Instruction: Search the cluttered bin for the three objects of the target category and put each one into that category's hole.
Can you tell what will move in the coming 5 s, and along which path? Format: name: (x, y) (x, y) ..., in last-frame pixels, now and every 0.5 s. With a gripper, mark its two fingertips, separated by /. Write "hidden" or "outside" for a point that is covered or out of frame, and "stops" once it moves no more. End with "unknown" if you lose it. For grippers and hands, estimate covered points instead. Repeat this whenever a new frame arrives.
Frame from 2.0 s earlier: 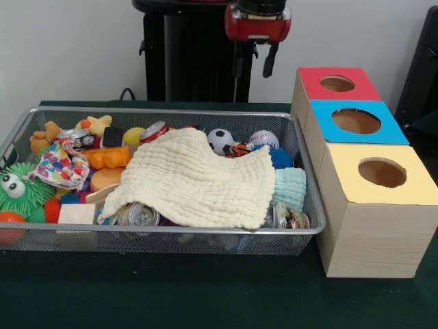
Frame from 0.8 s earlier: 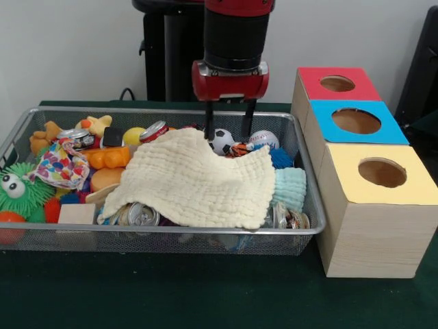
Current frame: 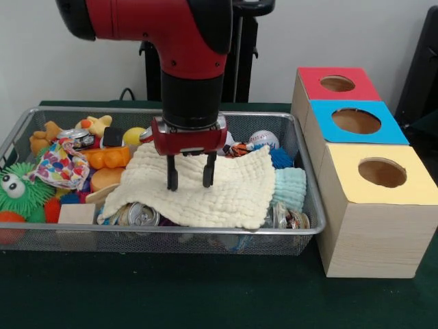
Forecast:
cream textured cloth: (195, 182) (196, 182) (197, 182) (200, 182) (205, 182) (206, 182) (204, 175) (192, 138) (140, 113) (131, 120) (139, 135)
gripper: (200, 186)/(175, 189) (206, 196)/(182, 200) (207, 196)/(183, 201) (212, 198)/(188, 203) (203, 201)/(202, 201) (203, 201)/(203, 201) (198, 174)/(198, 174) (174, 100)/(174, 100) (144, 66)/(144, 66) (124, 65)/(124, 65) (135, 93)/(135, 93)

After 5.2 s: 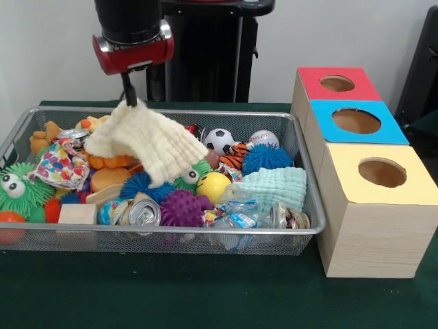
cream textured cloth: (145, 141) (144, 156) stops
gripper: (153, 103)/(136, 108) (170, 112)/(146, 121) (205, 110)/(182, 120) (272, 147)/(251, 160) (305, 182)/(286, 196) (298, 189)/(279, 203) (275, 191)/(254, 204) (264, 195)/(243, 209) (262, 201)/(243, 214) (253, 203)/(234, 216) (245, 207)/(236, 212)

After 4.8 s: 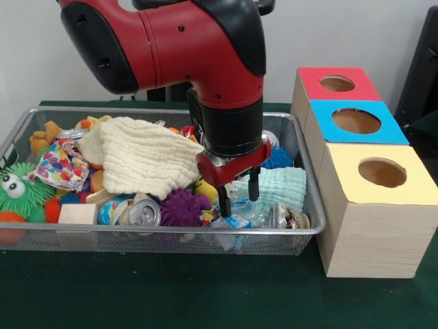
gripper: (250, 203)/(231, 216) (239, 209)/(239, 209) (240, 207)/(240, 207) (238, 196)/(238, 196) (228, 172)/(228, 172) (230, 161)/(223, 165) (250, 162)/(230, 175) (282, 175)/(268, 192) (311, 170)/(305, 190) (303, 169)/(298, 189) (281, 175)/(274, 195)

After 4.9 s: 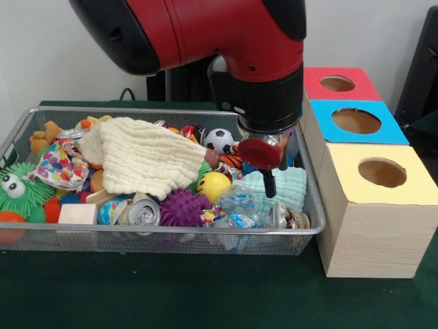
gripper: (287, 173)/(280, 193) (278, 179)/(271, 200) (268, 186)/(262, 206) (260, 189)/(253, 209) (251, 194)/(244, 213) (243, 195)/(235, 215) (242, 195)/(234, 214) (242, 185)/(234, 205) (238, 171)/(229, 191) (236, 171)/(228, 191) (234, 171)/(225, 192)

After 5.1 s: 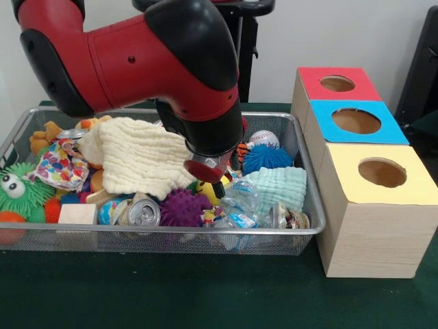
crushed clear plastic bottle: (240, 197) (246, 204) (248, 204) (248, 204) (248, 204) (248, 204) (248, 205) (247, 206) (246, 207) (243, 206) (242, 205)
gripper: (234, 171)/(225, 192) (244, 183)/(234, 204) (273, 181)/(265, 202) (276, 179)/(269, 200) (276, 180)/(268, 201) (272, 181)/(267, 202) (265, 186)/(264, 207) (264, 189)/(264, 210) (265, 194)/(266, 215) (264, 200)/(265, 218) (263, 209)/(263, 209)

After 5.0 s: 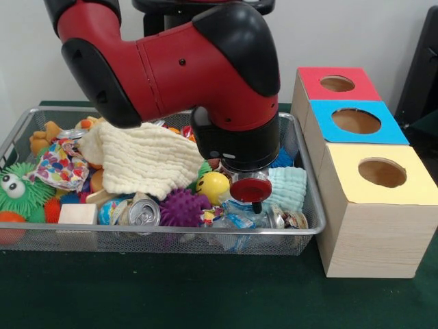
gripper: (263, 209)/(263, 209) (257, 204)/(257, 204) (253, 202)/(253, 202) (252, 201)/(252, 201) (252, 201)/(252, 201) (250, 204)/(250, 204) (252, 212)/(252, 212) (253, 215)/(253, 218) (252, 205)/(253, 225) (251, 205)/(252, 225) (244, 202)/(245, 222)

